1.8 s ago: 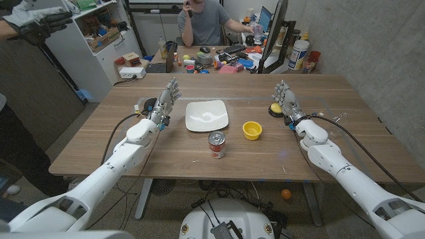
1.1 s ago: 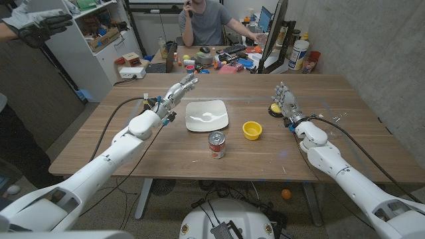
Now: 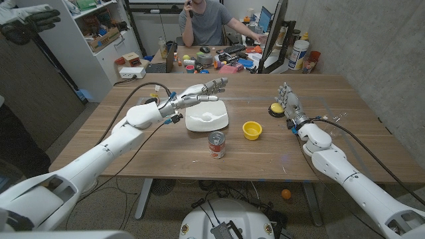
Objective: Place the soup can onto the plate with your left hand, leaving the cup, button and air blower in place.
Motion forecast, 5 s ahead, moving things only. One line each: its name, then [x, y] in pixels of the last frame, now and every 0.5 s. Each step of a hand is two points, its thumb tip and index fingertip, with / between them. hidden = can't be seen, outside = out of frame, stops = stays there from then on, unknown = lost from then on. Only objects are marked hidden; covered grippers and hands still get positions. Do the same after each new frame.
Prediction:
left robot hand: [217, 98]/[224, 79] [212, 114]/[222, 90] [210, 125]/[221, 101] [212, 136]/[222, 112] [215, 144]/[226, 121] [217, 150]/[229, 127] [218, 155]/[233, 132] [215, 158]/[233, 137] [214, 157]/[230, 139] [215, 153]/[228, 133] [216, 147]/[225, 127]
gloved human hand: [50, 7]/[60, 12] [43, 6]/[54, 11] [44, 7]/[54, 12] [45, 8]/[55, 14] [46, 10]/[56, 15] [44, 9]/[55, 14] [42, 7]/[53, 12] stops
bare human hand on the right: [261, 35]/[267, 36] [255, 23]/[262, 26] [248, 23]/[255, 25] [243, 24]/[250, 26] [241, 24]/[248, 26] [240, 24]/[247, 26] [238, 25]/[245, 27] [237, 25]/[245, 27] [232, 21]/[237, 22] [218, 11]/[219, 10] [206, 3]/[205, 0]

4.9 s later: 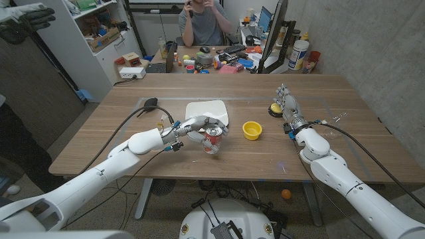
red and white soup can: [212, 140] [209, 132] [206, 123] [202, 115] [195, 111] [191, 106] [194, 102] [196, 98] [196, 96] [199, 99] [203, 103]
left robot hand: [216, 149]/[226, 129] [214, 140]/[222, 120] [212, 132]/[219, 110] [209, 124]/[214, 102] [202, 118]/[205, 97] [200, 113]/[200, 93] [203, 108]/[201, 89] [207, 104]/[203, 85] [207, 101]/[202, 83] [210, 103]/[205, 86] [213, 107]/[208, 90]
gloved human hand: [43, 5]/[54, 11] [42, 4]/[54, 8] [41, 2]/[53, 6] [40, 1]/[52, 4] [39, 0]/[51, 2] [39, 0]/[52, 2] [42, 0]/[54, 3] [44, 0]/[56, 3] stops
bare human hand on the right: [207, 3]/[205, 0] [205, 3]/[203, 0] [204, 3]/[200, 0] [202, 3]/[198, 0] [200, 5]/[196, 1] [202, 13]/[201, 9] [200, 31]/[197, 33] [193, 31]/[186, 34] [191, 35]/[184, 37] stops

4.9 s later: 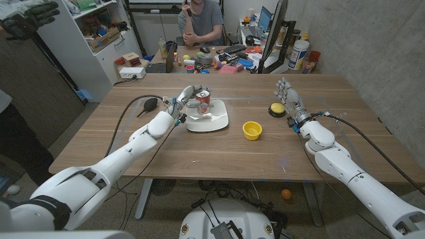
red and white soup can: [203, 102] [204, 106] [203, 110] [204, 110] [204, 110] [207, 107] stops
left robot hand: [212, 106]/[208, 89] [214, 110]/[209, 94] [213, 114]/[207, 98] [213, 114]/[206, 98] [213, 114]/[205, 99] [214, 115]/[205, 101] [216, 113]/[207, 93] [218, 109]/[208, 88] [217, 105]/[206, 84] [215, 100]/[204, 79] [214, 94]/[202, 73]
bare human hand on the right: [191, 35]/[184, 36] [191, 35]/[184, 36] [191, 35]/[184, 36] [191, 35]/[184, 36] [191, 35]/[184, 36] [191, 35]/[184, 37] [191, 35]/[184, 36] [191, 35]/[184, 36] [193, 31]/[186, 33] [196, 28]/[190, 31] [200, 32]/[197, 35]

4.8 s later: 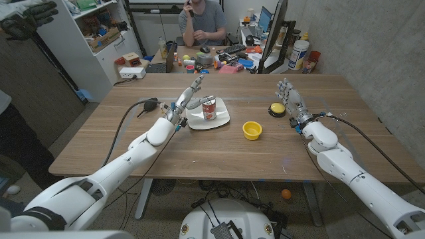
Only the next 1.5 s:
left robot hand: [214, 97]/[203, 76] [213, 90]/[202, 68] [212, 83]/[201, 61] [212, 76]/[200, 53]
bare human hand on the right: [198, 31]/[194, 34] [204, 34]/[201, 37] [211, 36]/[208, 40] [217, 39]/[214, 43]

